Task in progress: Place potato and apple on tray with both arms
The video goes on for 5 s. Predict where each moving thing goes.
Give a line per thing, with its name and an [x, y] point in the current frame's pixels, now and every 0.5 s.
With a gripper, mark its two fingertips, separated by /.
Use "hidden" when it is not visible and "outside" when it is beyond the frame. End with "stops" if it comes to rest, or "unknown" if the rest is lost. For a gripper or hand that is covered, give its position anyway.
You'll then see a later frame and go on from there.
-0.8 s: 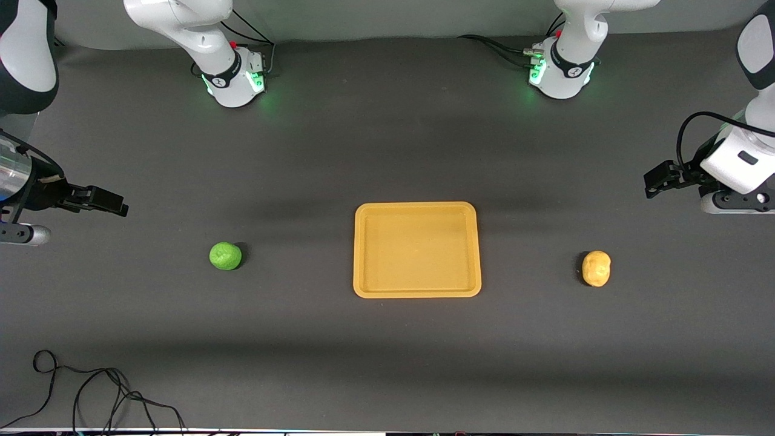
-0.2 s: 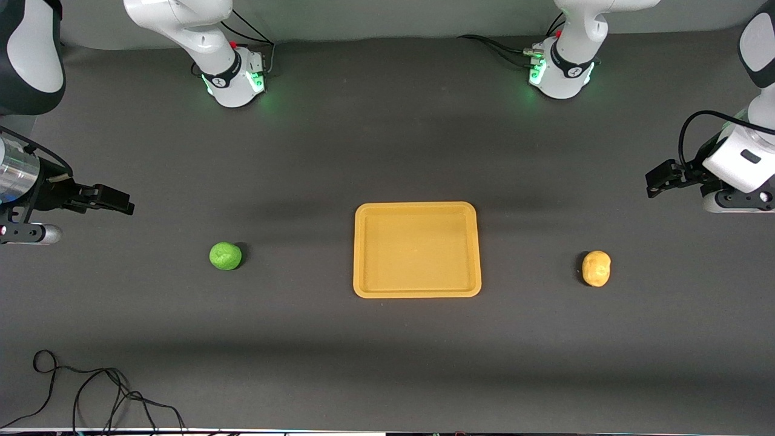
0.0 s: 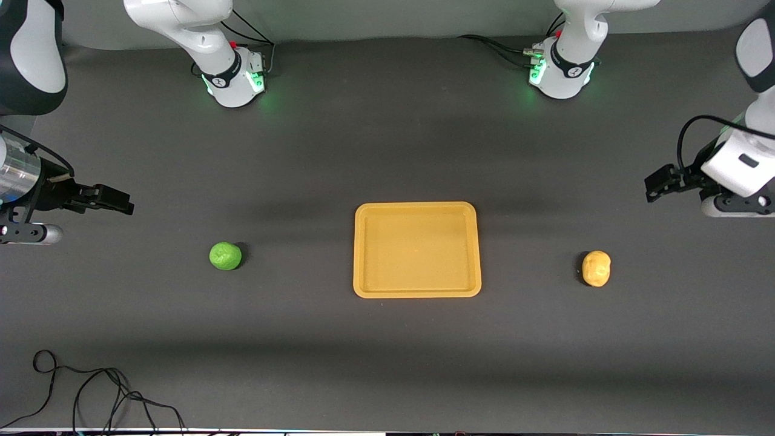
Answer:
green apple: [225, 256] [225, 256] [225, 256] [225, 256] [225, 256] [225, 256] [221, 255] [244, 251] [294, 245] [374, 250] [398, 249]
yellow potato: [596, 268] [596, 268] [596, 270] [597, 272] [563, 260] [500, 236] hidden hidden hidden [457, 253] [460, 252]
robot's left gripper: [650, 198]/[699, 198] [617, 246]/[659, 246] [580, 263]/[615, 265] [581, 267]/[604, 268] [583, 264]/[606, 265] [490, 236]/[513, 233] [449, 250]/[470, 247] [448, 252]/[469, 249] [444, 252]/[476, 248] [482, 260]/[520, 254] [611, 226]/[659, 224]
robot's right gripper: [87, 208]/[130, 210] [104, 213]/[154, 210] [107, 215]/[150, 215] [143, 239]/[182, 238] [172, 248]/[206, 248] [204, 255]/[234, 256] [211, 258]/[235, 259] [197, 247]/[224, 248] [284, 242]/[311, 249] [364, 244]/[388, 254] [388, 240]/[411, 250]

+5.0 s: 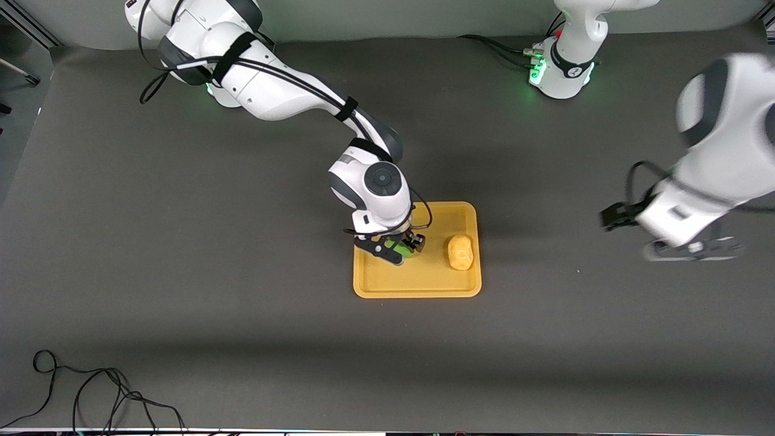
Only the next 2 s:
robot's left gripper: [606, 228]/[654, 226] [655, 203]/[707, 203] stops
robot's right gripper: [388, 240]/[411, 250] [376, 249]/[404, 263] [294, 244]/[330, 255] [172, 230]/[212, 237] [95, 198]/[139, 206]

